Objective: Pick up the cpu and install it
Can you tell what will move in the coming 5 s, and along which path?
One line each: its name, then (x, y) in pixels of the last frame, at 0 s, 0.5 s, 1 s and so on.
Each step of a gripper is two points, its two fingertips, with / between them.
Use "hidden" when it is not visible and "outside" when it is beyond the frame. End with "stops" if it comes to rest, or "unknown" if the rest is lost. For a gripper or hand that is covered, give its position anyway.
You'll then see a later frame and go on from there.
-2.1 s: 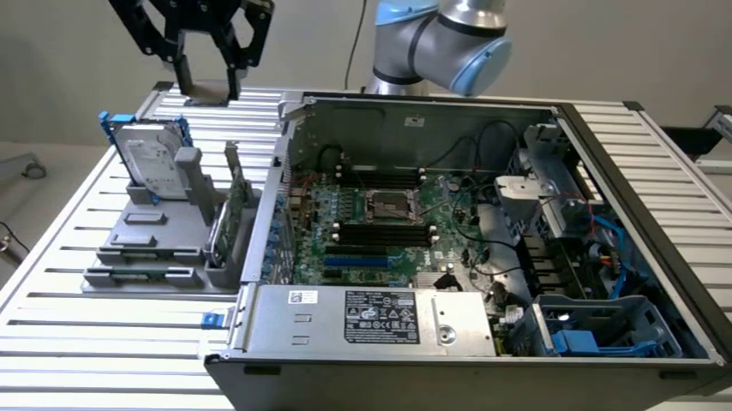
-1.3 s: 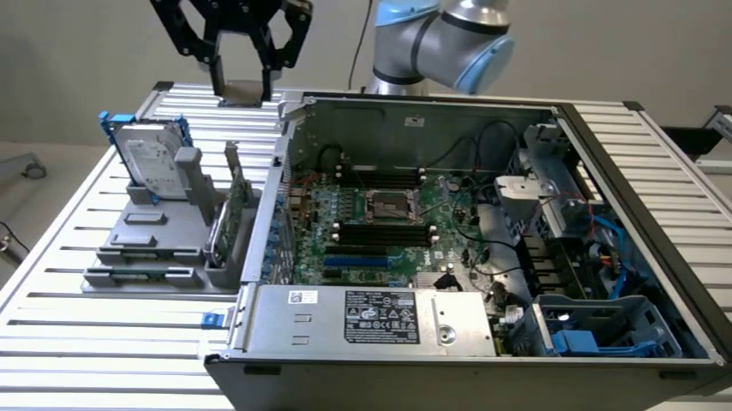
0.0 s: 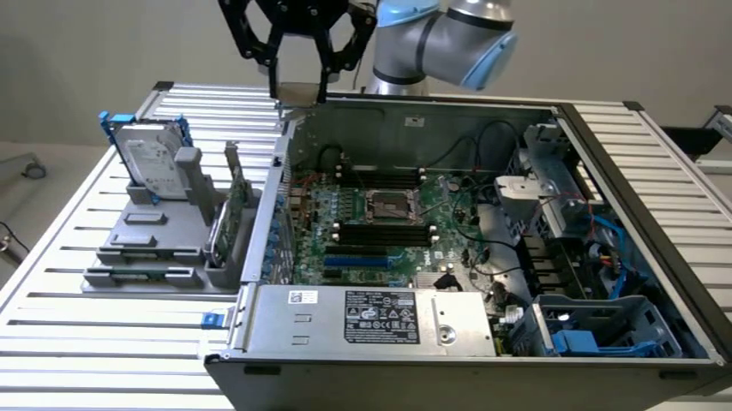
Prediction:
square silver CPU: (299, 94) (320, 96) (341, 103) (361, 108) (373, 111) (384, 113) (396, 115) (397, 118) (396, 120) (395, 123) (396, 127)
gripper: (318, 99)/(276, 95) (338, 101)/(298, 97) (359, 108)/(319, 104) (378, 114)/(340, 110) (397, 118)/(360, 114) (414, 120)/(378, 117) (414, 120)/(379, 117) (412, 120)/(378, 117) (410, 121)/(377, 118) (409, 126)/(377, 123) (410, 132)/(379, 129)

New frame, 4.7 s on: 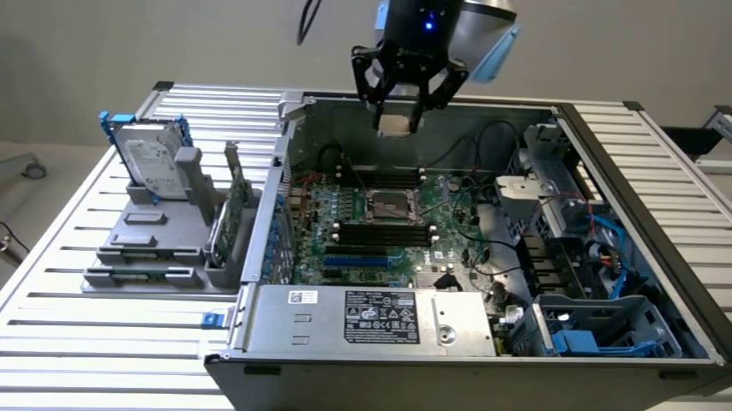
square silver CPU: (395, 124) (397, 129) (398, 134) (399, 136) (399, 136) (398, 136) (398, 136) (398, 137) (397, 140) (397, 144) (397, 148)
gripper: (409, 128)/(377, 125) (412, 134)/(380, 131) (414, 139)/(382, 136) (413, 139)/(382, 136) (413, 139)/(382, 136) (413, 139)/(382, 136) (412, 139)/(381, 136) (412, 140)/(381, 136) (412, 144)/(381, 139) (412, 148)/(382, 141) (412, 153)/(382, 145)

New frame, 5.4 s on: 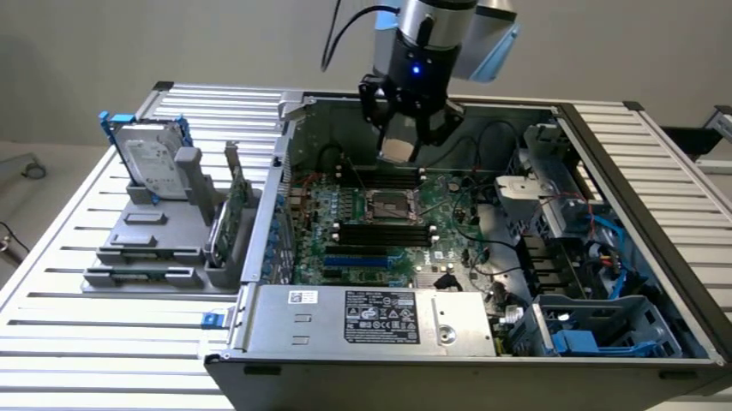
square silver CPU: (397, 151) (397, 155) (397, 160) (397, 164) (397, 168) (397, 172) (397, 175) (397, 178) stops
gripper: (412, 157)/(383, 147) (411, 162)/(384, 150) (411, 166)/(385, 154) (411, 171)/(386, 157) (410, 176)/(387, 161) (410, 180)/(389, 164) (409, 184)/(390, 167) (409, 188)/(392, 169) (408, 190)/(393, 171) stops

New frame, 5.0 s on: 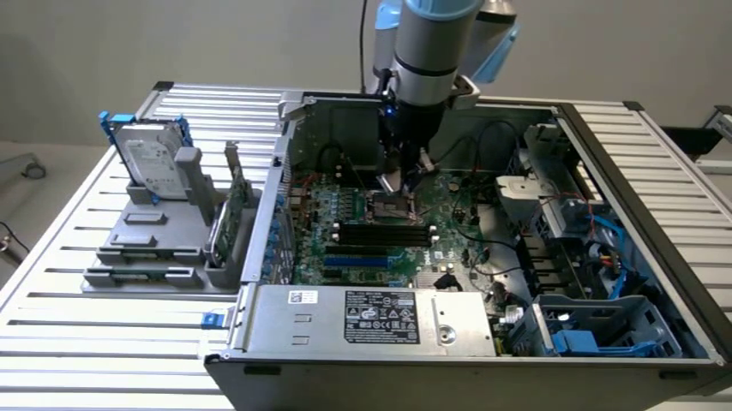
gripper: (404, 192)/(391, 173) (403, 194)/(392, 173) (401, 195)/(391, 174) (400, 195)/(391, 175) (399, 196)/(391, 175) (398, 197)/(392, 176) (397, 198)/(393, 177) (394, 199)/(392, 178) (390, 200)/(388, 179) stops

